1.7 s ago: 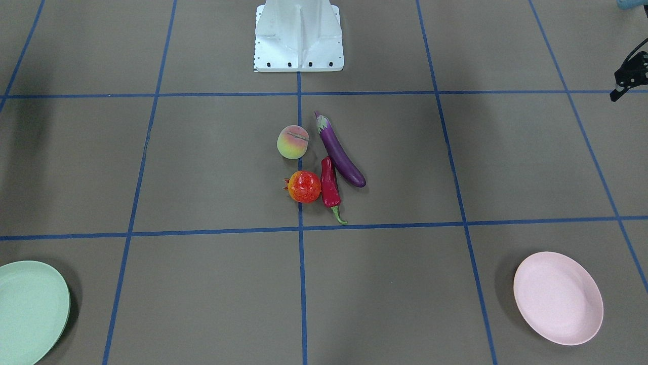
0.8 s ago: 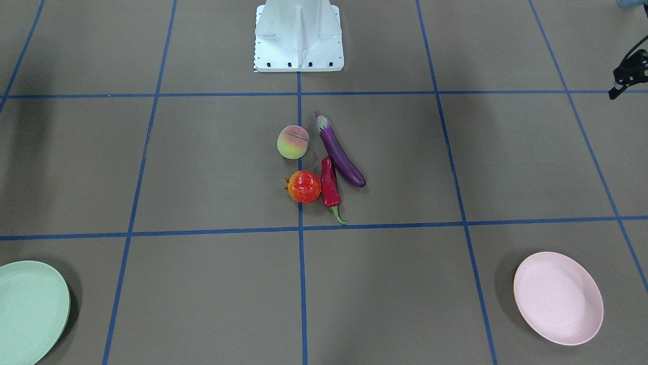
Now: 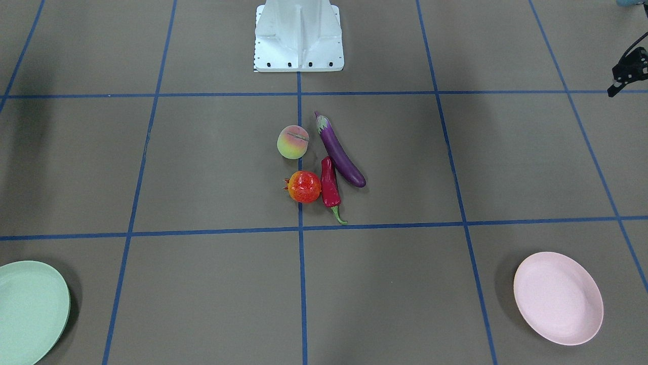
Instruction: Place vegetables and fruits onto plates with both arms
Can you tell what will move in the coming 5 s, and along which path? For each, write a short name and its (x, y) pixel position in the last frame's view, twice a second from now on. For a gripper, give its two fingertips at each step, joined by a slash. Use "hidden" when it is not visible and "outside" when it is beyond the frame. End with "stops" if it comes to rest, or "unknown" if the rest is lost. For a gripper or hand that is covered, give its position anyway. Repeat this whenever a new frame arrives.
purple eggplant: (341, 153) (341, 153) (341, 153) (341, 153) (341, 153) (341, 153) (341, 153) (351, 157) (394, 167) (488, 227) (561, 276)
robot's left gripper: outside/(610, 96) (646, 107)/(604, 98) (553, 117)/(516, 115) (422, 124)/(387, 129) (368, 140)/(334, 147) (355, 154)/(322, 162) (350, 152)/(320, 159) (344, 152)/(330, 156) (392, 161)/(376, 163) (490, 221)/(472, 225) (572, 277)/(555, 280)
robot's right gripper: outside outside outside outside outside outside outside outside outside (8, 176)/outside (92, 186)/(52, 193)

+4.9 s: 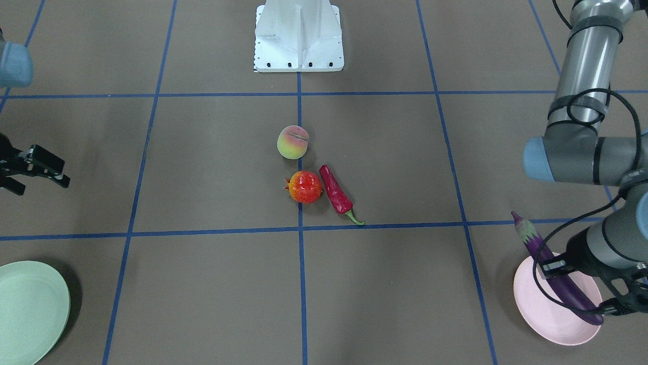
purple eggplant: (560, 273) (562, 285) (564, 297) stops
red pomegranate: (304, 187) (304, 187) (304, 187) (304, 187) (304, 187) (304, 187) (303, 189) (303, 192) (242, 216) (178, 241) (131, 260)
robot's left gripper: (558, 271)/(542, 275) (584, 285)/(568, 289) (585, 297)/(565, 301) (592, 300)/(549, 307) (544, 269)/(504, 281) (526, 253)/(487, 265) (527, 244)/(489, 256) (528, 239)/(491, 251) (510, 228)/(475, 240) (396, 195)/(363, 211) (341, 166)/(312, 181)
robot's right gripper: (69, 185)/(28, 192) (158, 185)/(118, 190) (227, 170)/(189, 174) (284, 168)/(248, 168) (306, 175)/(271, 172) (318, 184)/(285, 175) (319, 186)/(287, 176) (319, 191)/(291, 181) (315, 194)/(290, 184) (242, 221)/(216, 209) (115, 268)/(84, 257)

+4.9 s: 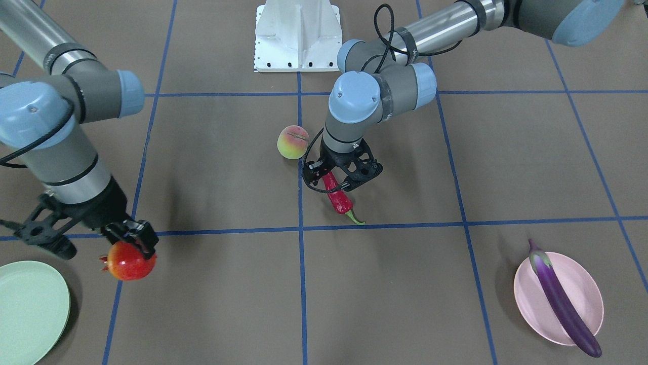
red chili pepper: (338, 194) (339, 194) (341, 194) (381, 212) (442, 240) (516, 270) (543, 293) (542, 306) stops
red pomegranate: (131, 260) hidden hidden hidden (3, 304) stops
yellow-pink peach: (293, 142) (293, 142) (293, 142) (293, 142) (293, 142) (293, 142) (293, 142) (293, 142) (293, 142) (293, 142) (274, 154)
robot's left gripper: (344, 168)/(314, 184) (345, 173)/(317, 188) (346, 191)/(335, 197) (353, 204)/(341, 210) (440, 237)/(426, 241) (533, 270)/(518, 272) (556, 292)/(542, 295) (569, 307)/(532, 313) (569, 312)/(527, 321) (561, 310)/(519, 319) (550, 232)/(507, 240)
robot's right gripper: (151, 255)/(122, 244) (21, 295)/outside outside (2, 302)/outside (39, 296)/outside (139, 235)/(98, 227) (274, 173)/(239, 163) (317, 156)/(285, 147) (315, 149)/(282, 137) stops

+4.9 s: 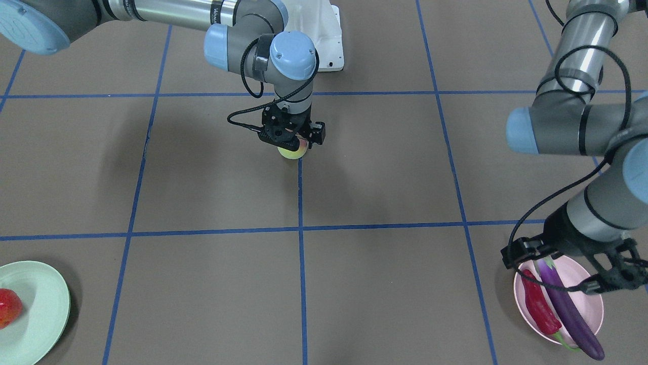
yellow-pink peach: (293, 142) (225, 187) (158, 233) (90, 278) (57, 287) (36, 293) stops
robot's left gripper: (550, 258)/(507, 266) (556, 175)/(513, 183) (564, 146)/(523, 153) (565, 136)/(524, 142) (565, 137)/(523, 143) (565, 139)/(523, 146) (571, 137)/(529, 141) (622, 115)/(577, 114) outside/(626, 107) outside/(646, 112) outside/(647, 113)
robot's right gripper: (311, 147)/(279, 136) (306, 151)/(280, 142) (254, 193)/(224, 183) (118, 278)/(80, 268) (54, 300)/(18, 290) (57, 295)/(17, 286) outside outside outside outside outside

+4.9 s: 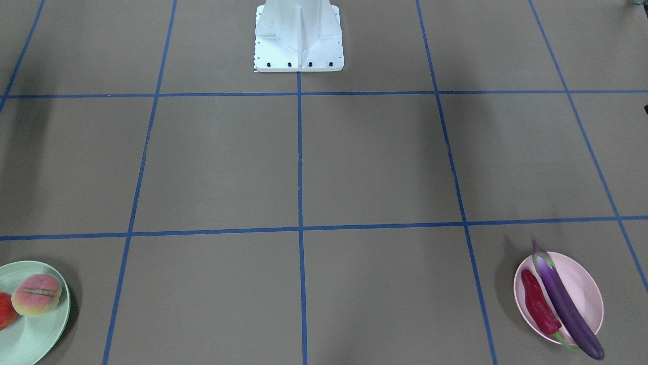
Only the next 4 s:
robot's left gripper: outside/(647, 113) outside/(646, 110) outside outside outside/(642, 92) outside/(642, 89) outside/(642, 85) outside outside

